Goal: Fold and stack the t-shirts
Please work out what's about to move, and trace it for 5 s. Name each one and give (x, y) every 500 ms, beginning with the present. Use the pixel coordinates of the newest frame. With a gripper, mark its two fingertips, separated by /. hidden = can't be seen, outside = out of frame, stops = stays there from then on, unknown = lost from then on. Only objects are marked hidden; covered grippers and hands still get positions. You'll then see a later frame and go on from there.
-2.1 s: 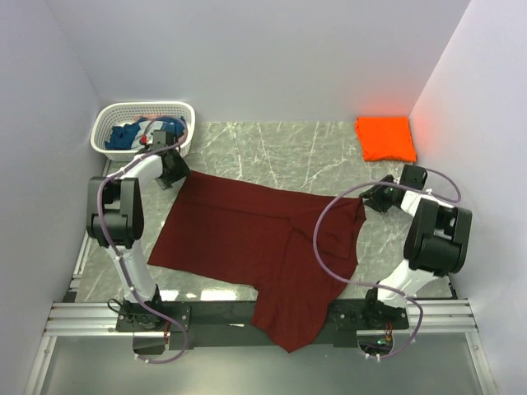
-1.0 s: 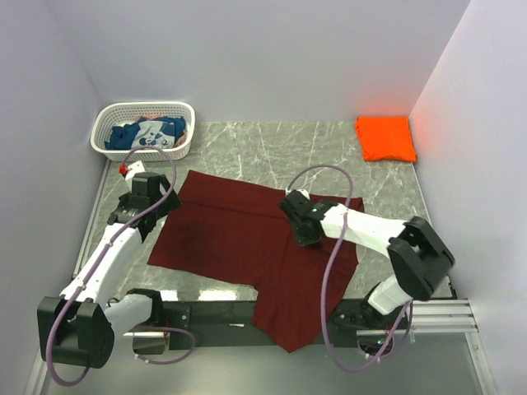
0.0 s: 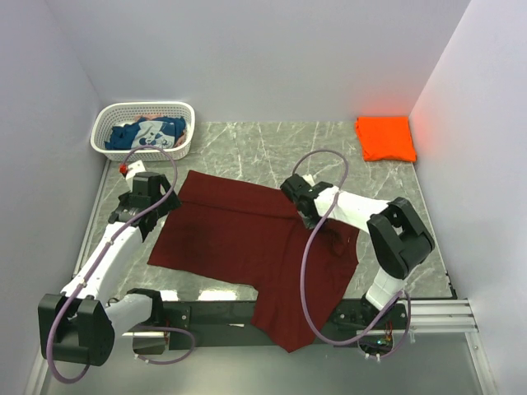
robot's left gripper: (149, 213)/(173, 200) (149, 213)/(173, 200) (149, 214)/(173, 201) (149, 214)/(173, 201) (150, 214)/(173, 201) (150, 214)/(174, 201) (150, 214)/(174, 201) (151, 214)/(175, 202) (198, 219)/(222, 210) (266, 234)/(286, 232) (284, 239)/(304, 240)
robot's right gripper: (318, 226)/(323, 224) (313, 221)/(318, 219) (295, 233)/(300, 230) (305, 234)/(311, 231) (309, 229)/(316, 226) (311, 229)/(312, 228) (303, 240)/(304, 239) (291, 244)/(298, 242) (331, 226)/(341, 230) (343, 243)/(349, 248) (339, 248)/(344, 253)

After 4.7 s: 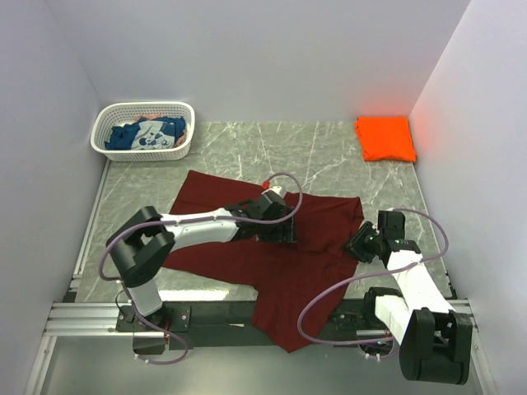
robot's left gripper: (278, 238)/(297, 238) (284, 241)/(304, 241) (290, 241)/(305, 242) (293, 245)/(303, 245) (296, 243)/(296, 243) (293, 244)/(293, 244) (291, 246)/(291, 246) (291, 247)/(291, 247) (290, 248)/(290, 248) (275, 231)/(287, 231) (213, 181)/(228, 175)
robot's right gripper: (341, 246)/(346, 251) (338, 248)/(342, 253) (340, 249)/(340, 249) (340, 249)/(340, 249) (342, 249)/(342, 249) (345, 253)/(345, 253) (344, 258)/(344, 258) (343, 259)/(344, 260) (342, 265)/(342, 266) (344, 244)/(351, 253) (361, 205)/(369, 213)

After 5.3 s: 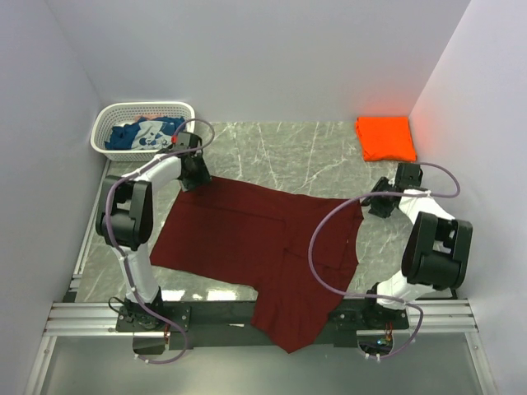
dark red t-shirt: (264, 246) (264, 246) (264, 246) (264, 246) (271, 237) (279, 224) (282, 218) stops
robot's left gripper: (197, 189)/(209, 183) (191, 190)/(202, 186) (188, 191)/(197, 187) (187, 192)/(195, 188) (190, 188)/(198, 183) (197, 180)/(204, 174) (185, 177)/(201, 165) (162, 223)/(182, 209) (167, 250)/(182, 237) (173, 257)/(184, 247) (179, 250)/(179, 250)
robot's right gripper: (360, 204)/(369, 210) (356, 203)/(364, 209) (353, 201)/(358, 204) (354, 204)/(354, 204) (361, 188)/(361, 188) (364, 171)/(364, 171) (362, 152)/(371, 156) (347, 183)/(362, 190) (346, 220)/(361, 226) (348, 223)/(363, 230) (346, 234)/(360, 240)

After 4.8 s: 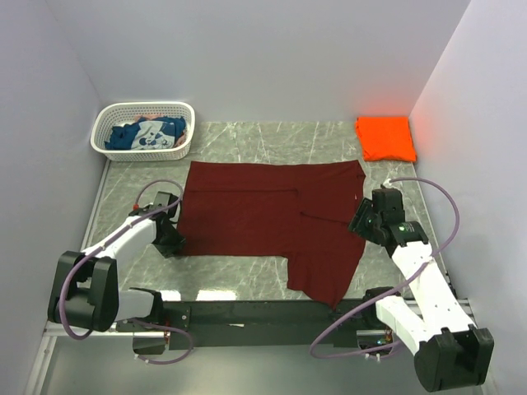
dark red t-shirt: (282, 218) (282, 219) (282, 219) (282, 219) (282, 219) (282, 219) (282, 213) (281, 207) (280, 201) stops
robot's left gripper: (175, 254)/(180, 250) (179, 250)/(179, 250) (179, 250)/(179, 250) (178, 250)/(178, 250) (178, 250)/(178, 250) (176, 245)/(176, 245) (177, 228)/(177, 228) (179, 210)/(179, 210) (180, 206)/(180, 206) (183, 198)/(183, 198) (184, 196)/(184, 196)
robot's right gripper: (348, 226)/(362, 233) (346, 248)/(359, 255) (353, 253)/(364, 261) (355, 254)/(361, 260) (354, 255)/(355, 256) (358, 254)/(358, 254) (360, 239)/(360, 239) (359, 219)/(359, 219) (359, 210)/(359, 210) stops

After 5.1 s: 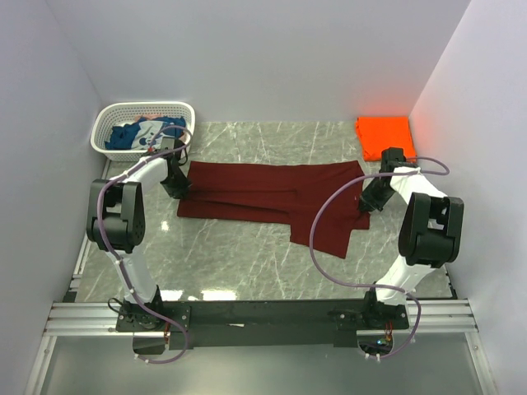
robot's left gripper: (184, 197)/(185, 196) (164, 197)/(185, 182) (147, 221)/(170, 204) (146, 219)/(168, 202) (146, 219)/(168, 202) (147, 218)/(168, 203) (148, 219)/(170, 203) (151, 221)/(174, 205) (166, 229)/(187, 212) (179, 230)/(196, 212) (181, 227)/(196, 209)
robot's right gripper: (359, 209)/(360, 210) (351, 201)/(361, 208) (317, 243)/(331, 246) (317, 247)/(324, 248) (324, 224)/(324, 224) (330, 191)/(330, 191) (328, 179)/(328, 179) (327, 169)/(338, 170) (362, 206)/(376, 219) (360, 216)/(367, 230) (360, 215)/(365, 225)

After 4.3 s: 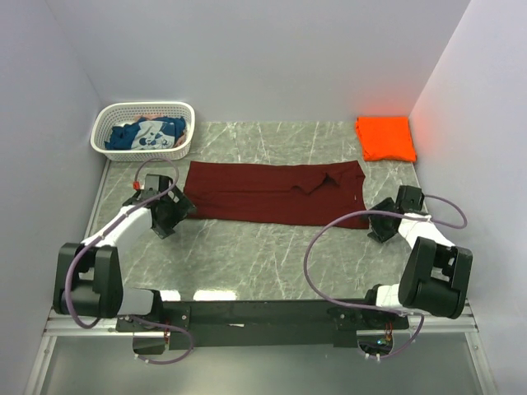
dark red t-shirt: (275, 193) (275, 194) (276, 194) (276, 194) (278, 203) (280, 212) stops
robot's left gripper: (176, 230)/(194, 211) (181, 228)/(197, 210) (179, 223)/(190, 208) (181, 217)/(181, 217) (176, 247)/(177, 245) (163, 229)/(171, 216) (193, 223)/(196, 220) (184, 226)/(185, 224) (165, 217)/(180, 198) (153, 212)/(175, 195) (154, 210)/(175, 194)
robot's right gripper: (359, 219)/(368, 234) (360, 215)/(365, 225) (362, 217)/(365, 224) (365, 221)/(365, 223) (371, 232)/(372, 234) (378, 217)/(386, 227) (343, 215)/(350, 222) (345, 225)/(351, 232) (337, 217)/(345, 224) (309, 206)/(316, 212) (302, 206)/(309, 211)

